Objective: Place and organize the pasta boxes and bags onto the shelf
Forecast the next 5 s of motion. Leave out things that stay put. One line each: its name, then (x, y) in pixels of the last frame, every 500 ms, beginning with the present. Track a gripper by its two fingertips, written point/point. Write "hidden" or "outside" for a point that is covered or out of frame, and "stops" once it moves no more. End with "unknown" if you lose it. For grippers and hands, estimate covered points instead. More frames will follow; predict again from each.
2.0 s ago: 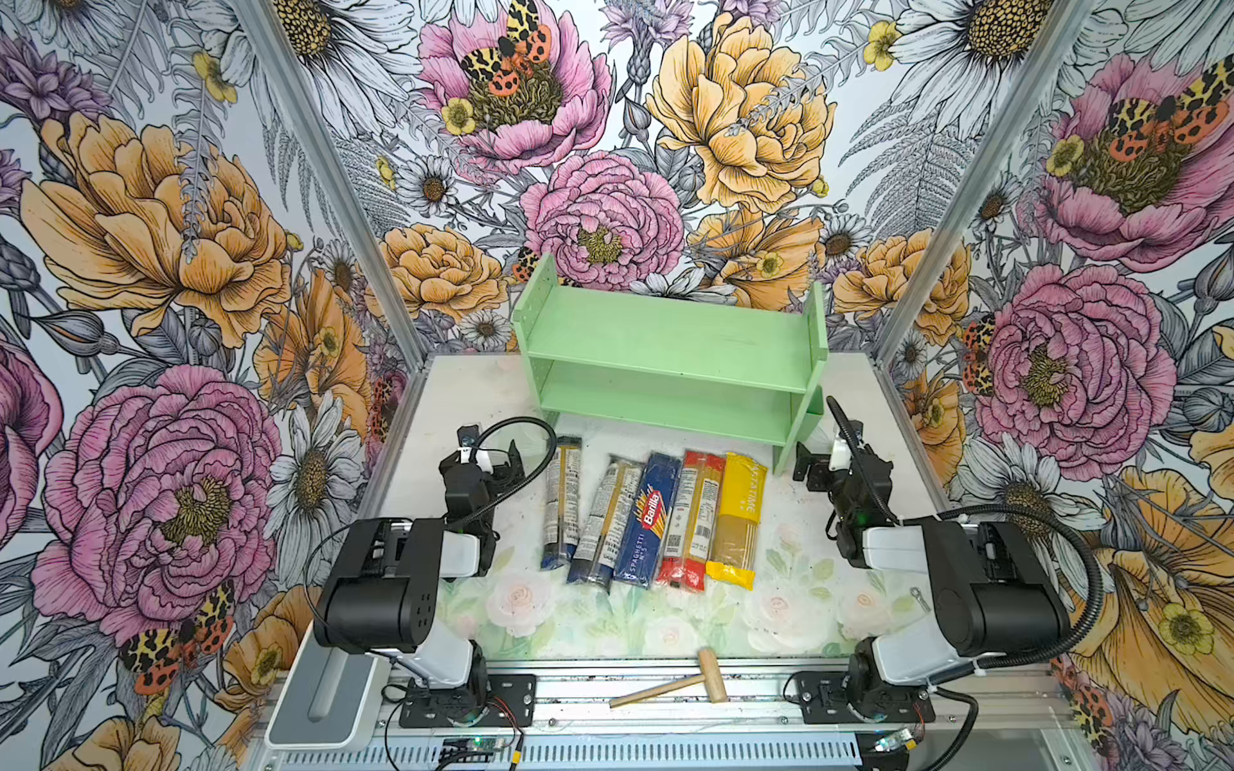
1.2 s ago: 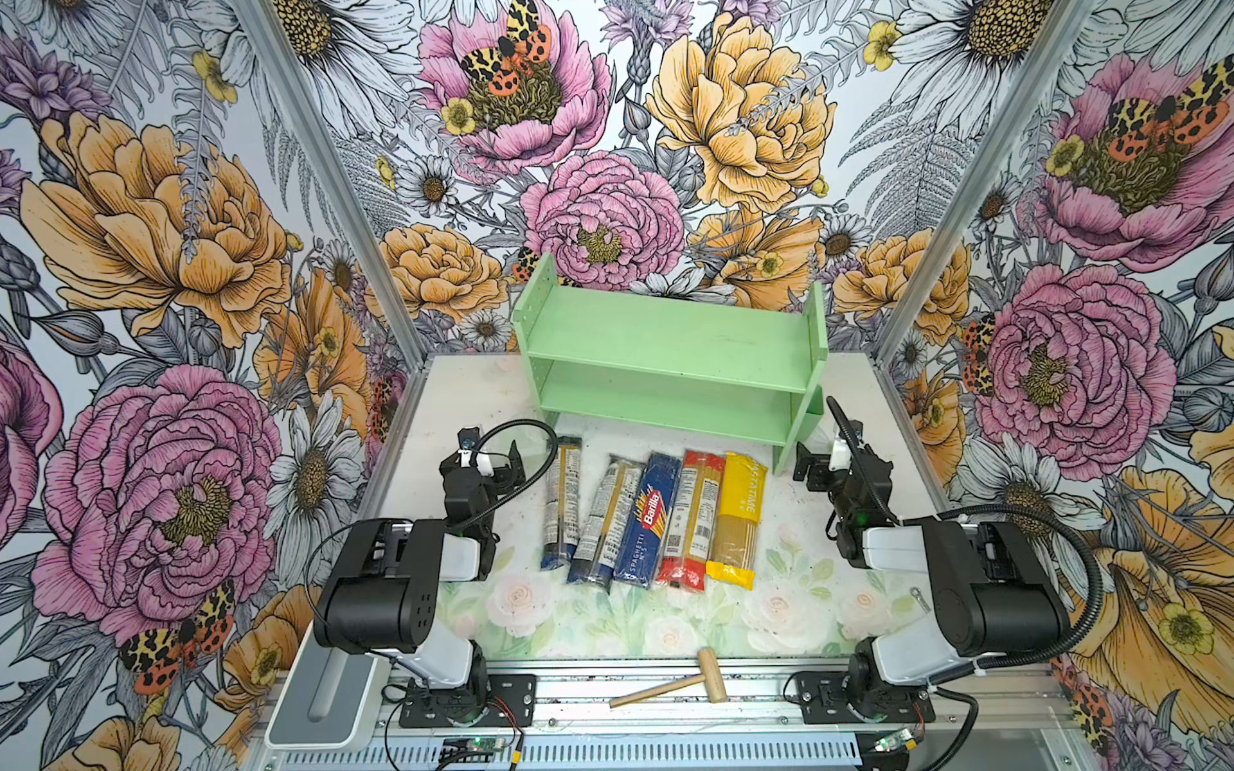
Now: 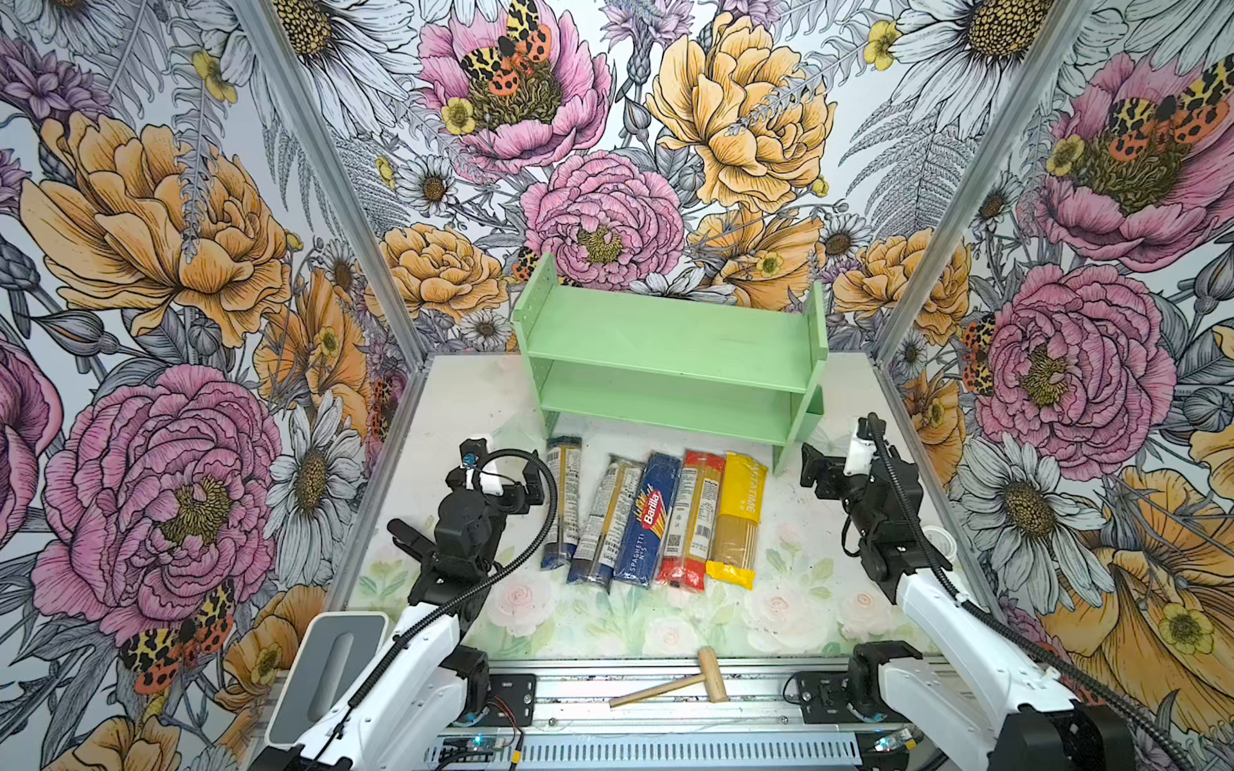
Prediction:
robot's left gripper: (483, 455)/(536, 454) (509, 461)/(557, 453) (536, 500)/(582, 492) (541, 514)/(588, 505) (546, 522)/(594, 514) (540, 532)/(589, 524) (532, 540)/(581, 532) (531, 543)/(580, 535) (541, 538)/(578, 533) (550, 535)/(570, 533) (549, 535)/(568, 533)
robot's right gripper: (805, 446)/(853, 449) (779, 456)/(820, 463) (750, 487)/(788, 491) (724, 501)/(765, 500) (714, 503)/(757, 499) stops

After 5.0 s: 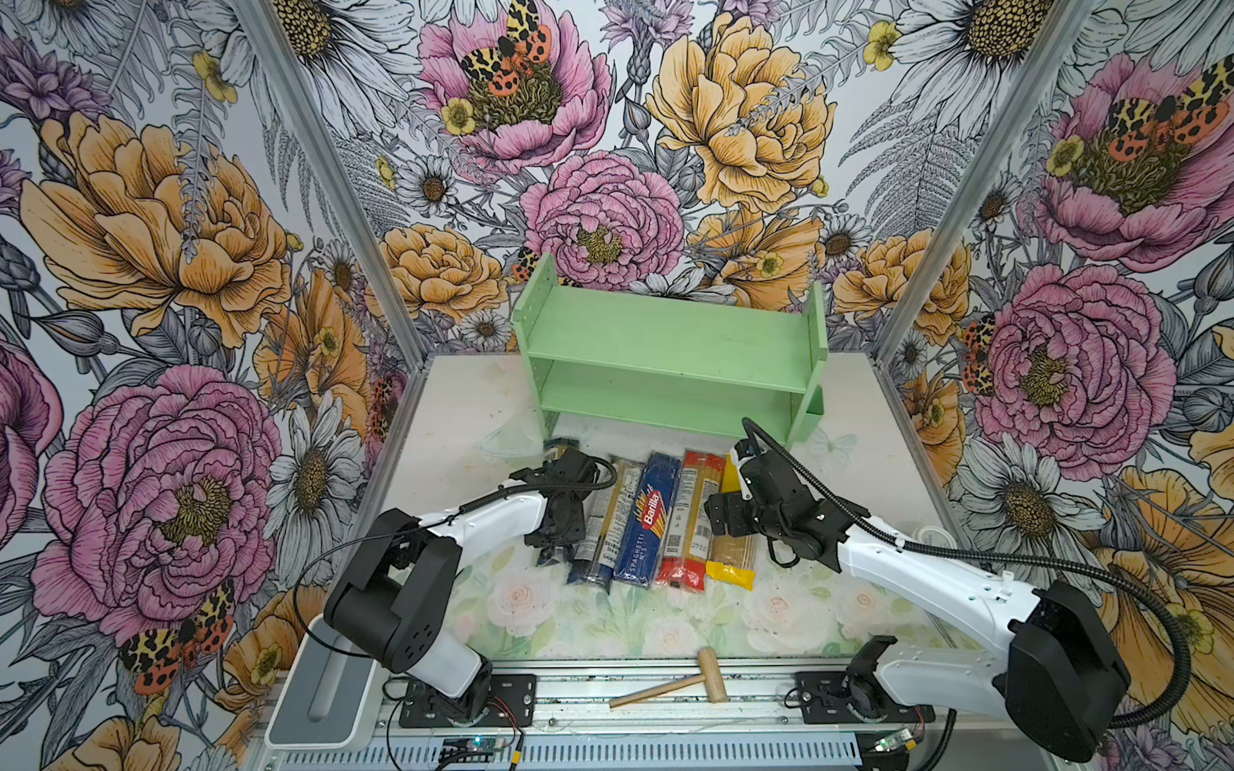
narrow clear spaghetti bag with dark blue ends: (559, 501) (553, 509) (555, 507) (550, 495) (551, 468) (554, 438) (565, 400) (584, 341) (589, 310) stops
robot's left gripper: (549, 536)/(567, 534) (547, 539)/(564, 537) (547, 540)/(564, 537) (539, 531)/(556, 528) (528, 528)/(546, 525) (529, 503)/(547, 501) (545, 445)/(563, 446) (557, 385)/(577, 387) (565, 342)/(585, 346) (561, 342)/(579, 344) (555, 334)/(573, 337)

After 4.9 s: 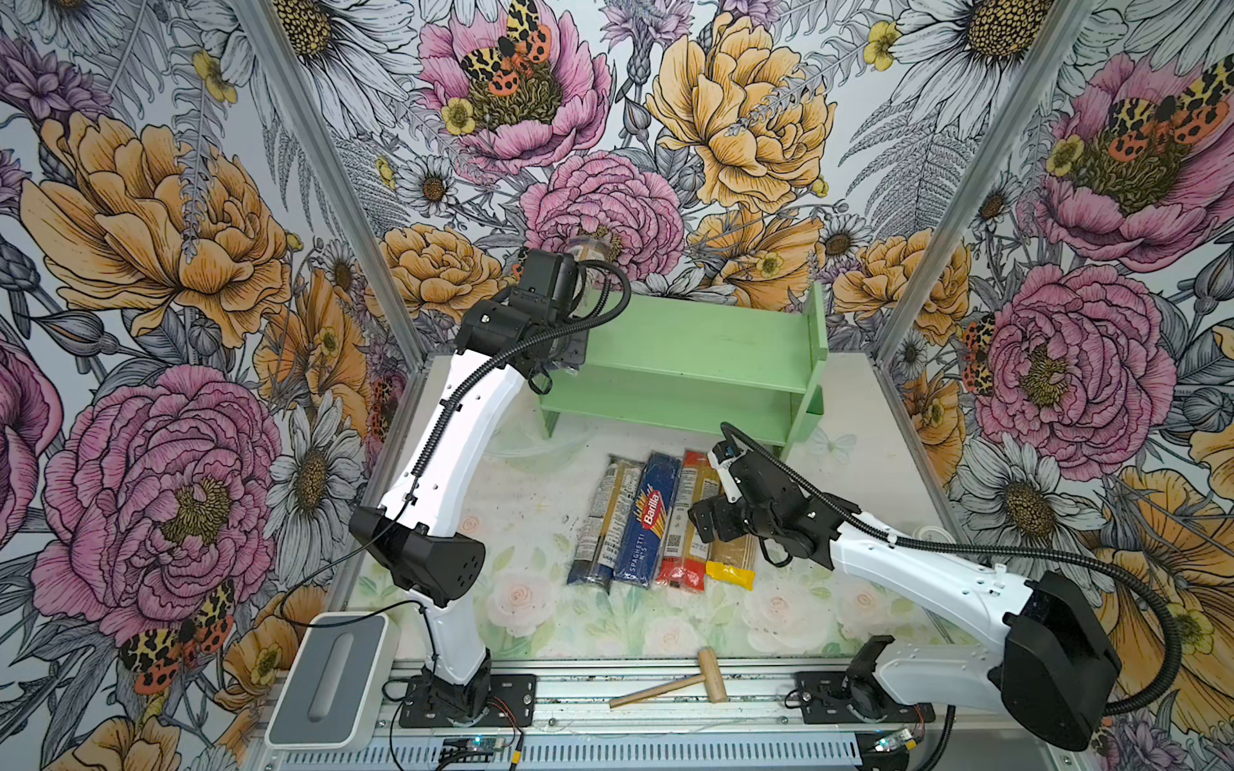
robot's left gripper: (555, 334)/(573, 337) (568, 342)/(585, 345) (567, 334)/(584, 337) (570, 338)/(587, 341) (570, 338)/(587, 341) (570, 343)/(586, 345) (564, 331)/(593, 335) (550, 324)/(599, 329) (547, 323)/(607, 332) (543, 369)/(603, 379) (536, 402)/(596, 407)

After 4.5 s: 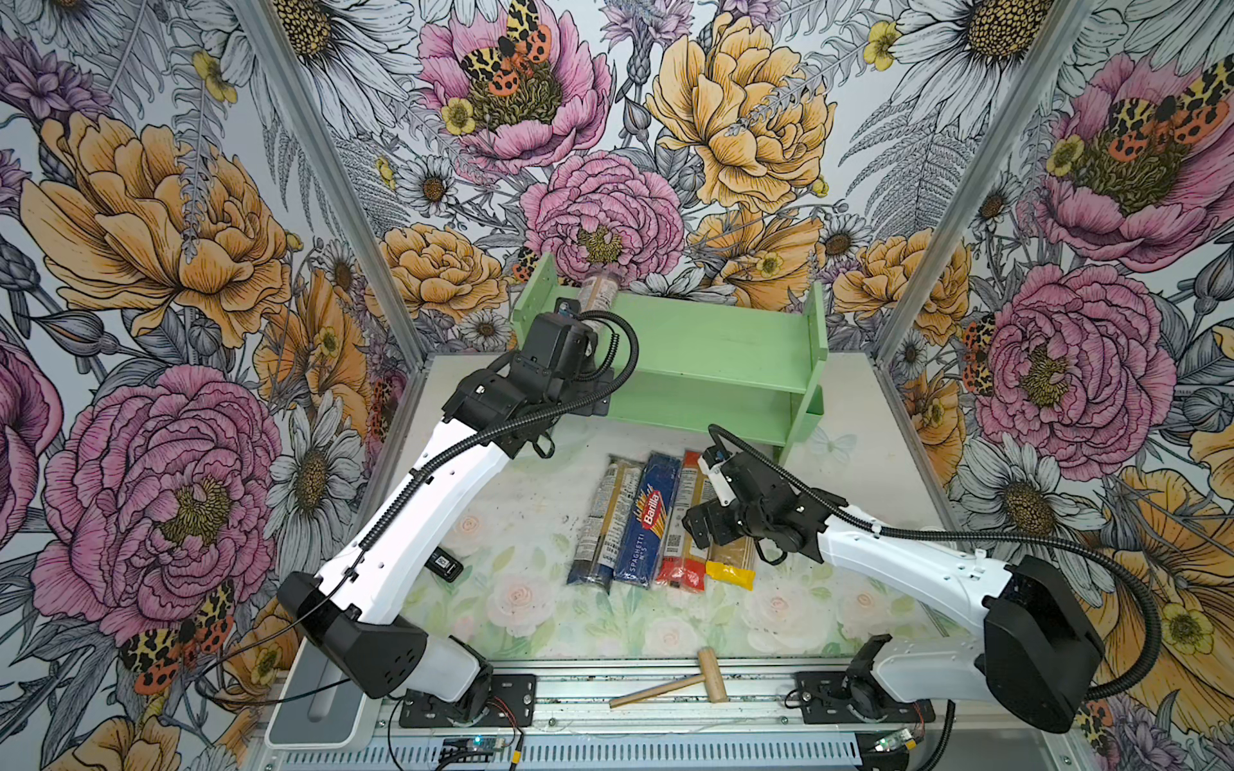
robot's left gripper: (542, 371)/(602, 380) (537, 404)/(596, 409) (538, 436)/(595, 438) (543, 457)/(598, 458) (547, 482)/(601, 482) (552, 500)/(605, 500) (561, 514)/(613, 513) (565, 527)/(615, 527) (570, 534)/(619, 535) (572, 540)/(621, 542) (573, 544)/(622, 547)

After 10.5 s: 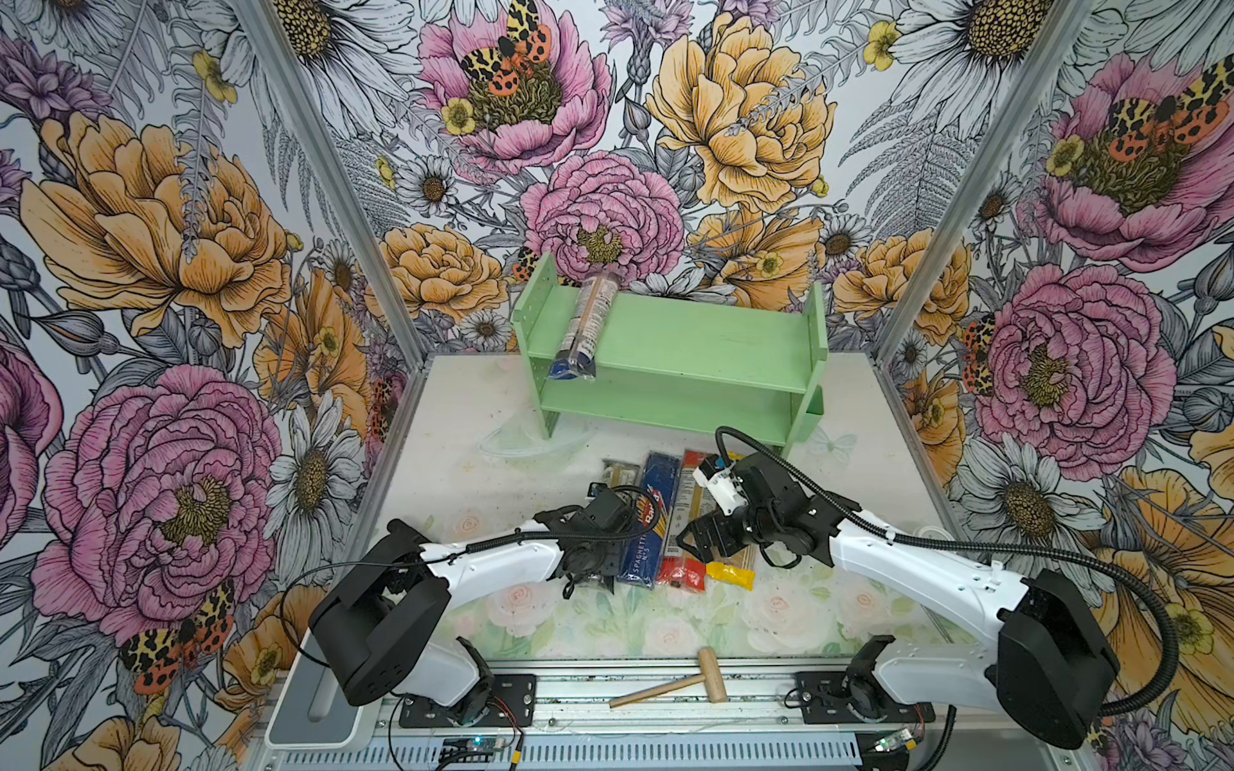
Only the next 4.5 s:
wide clear spaghetti bag with white label: (605, 524) (596, 534) (591, 536) (590, 534) (595, 527) (596, 522) (604, 509) (614, 478) (625, 453) (634, 429)
robot's left gripper: (594, 555)/(611, 557) (582, 564)/(600, 566) (574, 564)/(592, 566) (572, 562)/(591, 564) (579, 555)/(597, 557) (579, 549)/(598, 551) (587, 539)/(606, 542) (595, 507)/(614, 510) (600, 483)/(620, 487) (612, 461)/(632, 465)

